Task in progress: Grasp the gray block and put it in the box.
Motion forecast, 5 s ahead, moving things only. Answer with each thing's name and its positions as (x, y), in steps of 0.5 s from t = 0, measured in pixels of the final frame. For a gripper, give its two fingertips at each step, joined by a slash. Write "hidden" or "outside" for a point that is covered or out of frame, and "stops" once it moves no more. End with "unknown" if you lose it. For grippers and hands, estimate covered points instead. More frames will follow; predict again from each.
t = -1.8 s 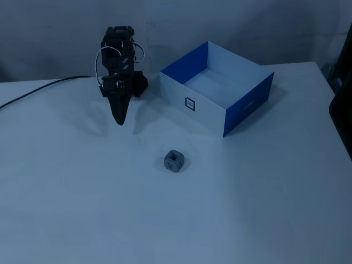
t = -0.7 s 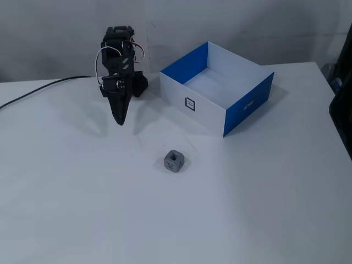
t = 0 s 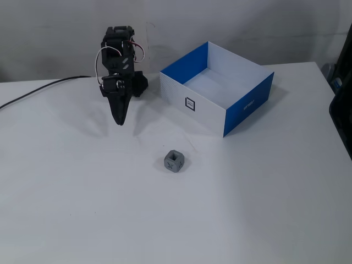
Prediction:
black robot gripper: (118, 124)/(122, 125) (115, 124)/(118, 125) (109, 120)/(112, 121) (117, 114)/(122, 114) (125, 108)/(132, 108) (127, 105)/(150, 102) (125, 111)/(151, 109) (129, 119)/(155, 119) (127, 128)/(152, 129) (125, 132)/(150, 134) (123, 135)/(147, 138)

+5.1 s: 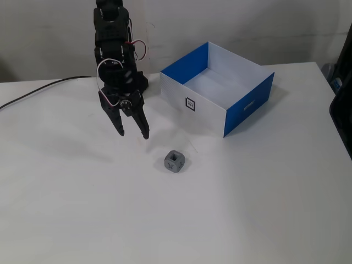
gray block: (174, 161) (174, 161) (174, 161) (174, 161) (174, 161) (173, 161) (164, 159) (156, 158) (150, 155) (147, 151) (146, 138)
black robot gripper: (122, 135)/(146, 139) (134, 139)/(159, 142) (146, 143)/(172, 146) (153, 149)/(181, 151) (155, 154)/(183, 158) (159, 153)/(186, 157) (155, 155)/(176, 160) (150, 157)/(166, 163) (146, 155)/(161, 161) (143, 151)/(157, 158) (142, 138)/(156, 146)

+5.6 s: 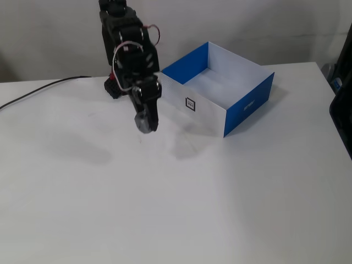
gray block: (144, 122) (155, 116) (185, 101) (198, 90) (212, 72) (205, 62) (203, 81) (210, 86) (214, 84) stops
black robot gripper: (141, 123)/(155, 131) (152, 116)/(162, 124) (184, 101)/(194, 111) (196, 89)/(207, 98) (206, 71)/(222, 79) (198, 62)/(214, 68) (194, 62)/(216, 66) (193, 65)/(211, 68) (182, 76)/(193, 78) (163, 93)/(170, 95) (145, 110)/(148, 112)

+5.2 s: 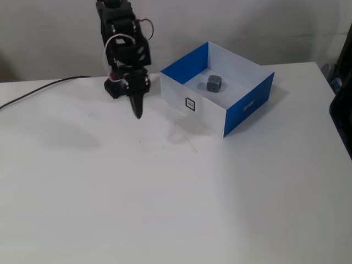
black robot gripper: (137, 117)/(139, 118) (127, 128)/(129, 128) (117, 138)/(119, 138) (119, 136)/(120, 136) (124, 130)/(125, 130) (124, 126)/(126, 126) (122, 125)/(124, 125) stops

